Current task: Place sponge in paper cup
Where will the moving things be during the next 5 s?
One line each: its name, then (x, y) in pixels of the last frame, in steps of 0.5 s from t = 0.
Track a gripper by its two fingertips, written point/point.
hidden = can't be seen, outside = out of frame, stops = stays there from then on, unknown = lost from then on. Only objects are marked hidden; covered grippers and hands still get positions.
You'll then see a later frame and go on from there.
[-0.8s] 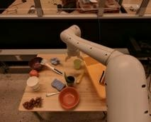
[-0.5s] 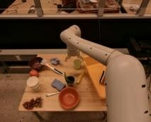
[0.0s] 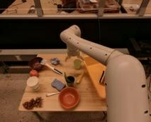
robot's right gripper: (82, 61)/(67, 62) (82, 61)/(67, 62) (82, 61)/(67, 62) (81, 61)/(66, 62) (69, 63)/(54, 69) (68, 63)/(53, 69) (60, 67)/(47, 76) (58, 75)/(47, 85) (58, 79)/(47, 89) (60, 79)/(50, 90) (60, 80)/(52, 90)

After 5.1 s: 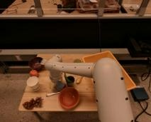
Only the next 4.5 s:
blue sponge: (59, 85) (59, 85) (59, 83) (48, 77) (37, 70) (29, 66) (31, 73) (33, 78) (34, 79) (34, 80)
robot's right gripper: (60, 80)/(52, 89) (60, 81)/(54, 88) (60, 79)/(53, 85) (56, 67)/(49, 75) (41, 57)/(34, 65) (28, 61)/(21, 70) (28, 71)/(23, 81) (31, 74)/(26, 83) (33, 75)/(28, 84) (34, 73)/(27, 86)

